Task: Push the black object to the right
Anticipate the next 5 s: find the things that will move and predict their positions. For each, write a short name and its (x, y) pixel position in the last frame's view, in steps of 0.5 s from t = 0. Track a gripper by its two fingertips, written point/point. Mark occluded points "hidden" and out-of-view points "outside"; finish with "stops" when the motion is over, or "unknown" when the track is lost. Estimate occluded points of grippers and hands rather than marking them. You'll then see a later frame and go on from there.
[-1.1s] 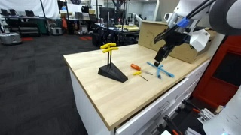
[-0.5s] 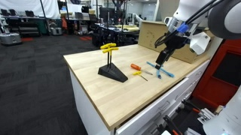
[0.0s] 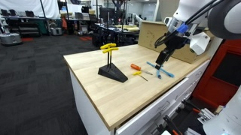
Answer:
gripper: (164, 60)/(157, 68) (164, 59)/(157, 67) (147, 56)/(138, 64) (125, 61)/(117, 65) (110, 63)/(107, 65) (109, 64)/(108, 64) (108, 69)/(108, 69) (101, 71)/(101, 71) (100, 73)/(100, 73) (102, 74)/(102, 74) (103, 73)/(103, 73)

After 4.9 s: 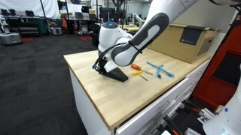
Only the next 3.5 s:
black wedge-shaped hex key stand: (113, 72) (116, 71) (120, 70) (124, 68) (130, 67) (132, 66) stops
orange-handled screwdriver: (139, 69) (139, 69) (139, 69) (141, 68) (144, 67) stops
small yellow T-handle hex key: (139, 75) (139, 75) (140, 75) (143, 74) (148, 72) (150, 72) stops
gripper: (102, 74)/(102, 74) (105, 72)/(105, 72) (110, 72)/(110, 72) (115, 70)/(115, 70) (121, 68)/(121, 68) (123, 69)/(123, 69) (121, 73)/(121, 73) (126, 69)/(126, 69)

